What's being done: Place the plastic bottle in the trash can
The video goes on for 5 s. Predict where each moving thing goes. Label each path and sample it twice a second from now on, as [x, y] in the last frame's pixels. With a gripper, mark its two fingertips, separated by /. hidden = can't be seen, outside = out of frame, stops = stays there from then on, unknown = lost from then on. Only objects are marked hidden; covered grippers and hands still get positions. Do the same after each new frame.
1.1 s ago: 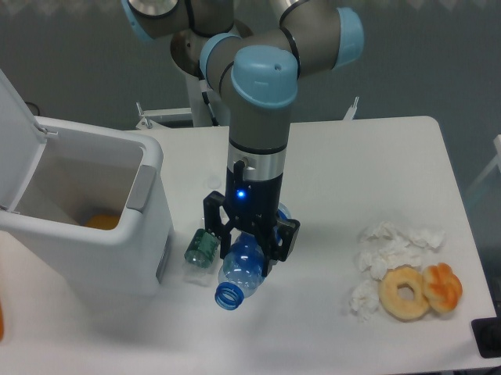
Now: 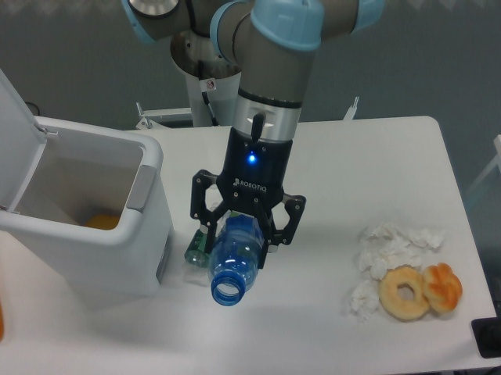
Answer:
blue plastic bottle: [238, 252] [208, 215] [151, 183] [98, 173] [82, 172] [80, 177] [73, 183] [67, 187] [77, 190] [102, 193] [88, 202]
gripper: [261, 265]/[213, 252] [243, 237]/[190, 219] [182, 197]/[132, 172] [114, 197]/[65, 168] [97, 197]/[50, 166] [97, 202]/[51, 170] [91, 208]/[47, 176] [80, 210]/[38, 177] [83, 212]/[41, 178] [92, 214]/[41, 173] [132, 212]/[75, 171]

